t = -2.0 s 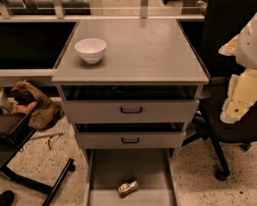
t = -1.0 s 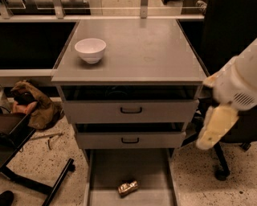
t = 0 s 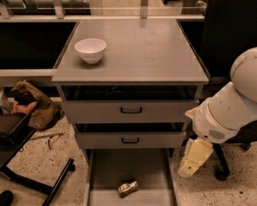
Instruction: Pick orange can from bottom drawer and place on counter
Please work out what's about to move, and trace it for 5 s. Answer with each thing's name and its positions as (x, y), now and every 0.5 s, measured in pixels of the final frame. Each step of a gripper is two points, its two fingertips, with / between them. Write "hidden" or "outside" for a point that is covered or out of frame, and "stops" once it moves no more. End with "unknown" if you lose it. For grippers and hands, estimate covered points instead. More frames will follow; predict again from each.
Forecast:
robot gripper: (182, 174)/(186, 114) (169, 182)/(172, 125) (162, 190)/(164, 137) (157, 198)/(158, 150) (151, 204)/(151, 163) (149, 204)/(149, 173) (144, 204)/(147, 174) (143, 204)/(146, 174) (137, 204)/(140, 172) (130, 204)/(135, 172) (128, 204)/(134, 175)

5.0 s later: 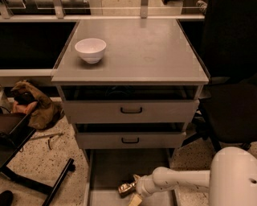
orange can: (128, 188) (128, 188) (128, 188) (128, 188) (128, 188) (128, 188) (128, 188) (128, 190) (130, 192) (132, 194) (137, 198)
robot gripper: (128, 204)/(134, 175) (127, 204)/(132, 174) (125, 204)/(131, 173) (122, 204)/(127, 173) (120, 204)/(125, 173) (121, 204)/(125, 175) (121, 203)/(125, 177) (120, 201)/(122, 184) (120, 200)/(121, 186) (120, 197)/(121, 188) (122, 190)/(121, 187)

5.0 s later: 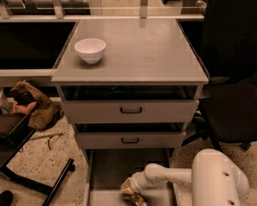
orange can: (137, 198) (153, 197) (157, 196) stops
robot gripper: (122, 190)/(121, 187) (121, 188)/(121, 185) (121, 188)/(121, 185) (121, 188)/(121, 185) (123, 195)/(125, 177) (127, 203)/(134, 171) (136, 204)/(149, 174) (136, 204)/(154, 175) (136, 204)/(156, 175) (136, 204)/(157, 178) (138, 204)/(161, 185)

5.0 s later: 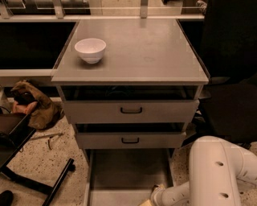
orange can: (156, 196) (156, 195) (154, 198) (152, 201) (151, 202) (150, 198) (148, 183) (145, 174) (143, 175) (142, 169) (141, 162)
robot gripper: (138, 204)/(161, 185) (138, 204)/(163, 186) (139, 204)/(159, 190) (141, 204)/(155, 193) (143, 204)/(150, 196) (142, 199)/(149, 190) (139, 182)/(146, 173) (136, 174)/(143, 163) (133, 175)/(141, 164) (132, 169)/(139, 157) (131, 163)/(138, 150)

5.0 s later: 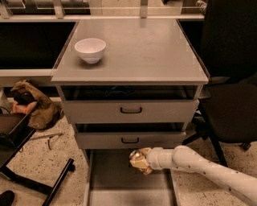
orange can: (141, 162) (140, 151) (139, 140) (139, 132) (139, 114) (140, 95) (141, 85) (144, 50) (147, 38) (147, 41) (145, 55)
robot gripper: (131, 163)/(138, 150) (129, 151)/(137, 139) (128, 140)/(136, 128) (127, 132)/(136, 118) (126, 115)/(136, 99) (128, 95)/(137, 79) (128, 85)/(138, 68) (129, 49)/(140, 31) (133, 36)/(144, 20) (135, 38)/(147, 25) (135, 51)/(147, 41)

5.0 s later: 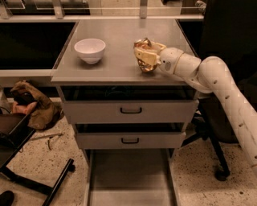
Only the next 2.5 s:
orange can: (145, 55) (145, 55) (145, 55) (141, 54) (128, 52) (128, 52)
robot gripper: (135, 51)/(147, 41) (135, 50)/(147, 41) (135, 50)/(147, 41) (134, 53)/(150, 41) (132, 62)/(159, 41) (132, 62)/(159, 41)

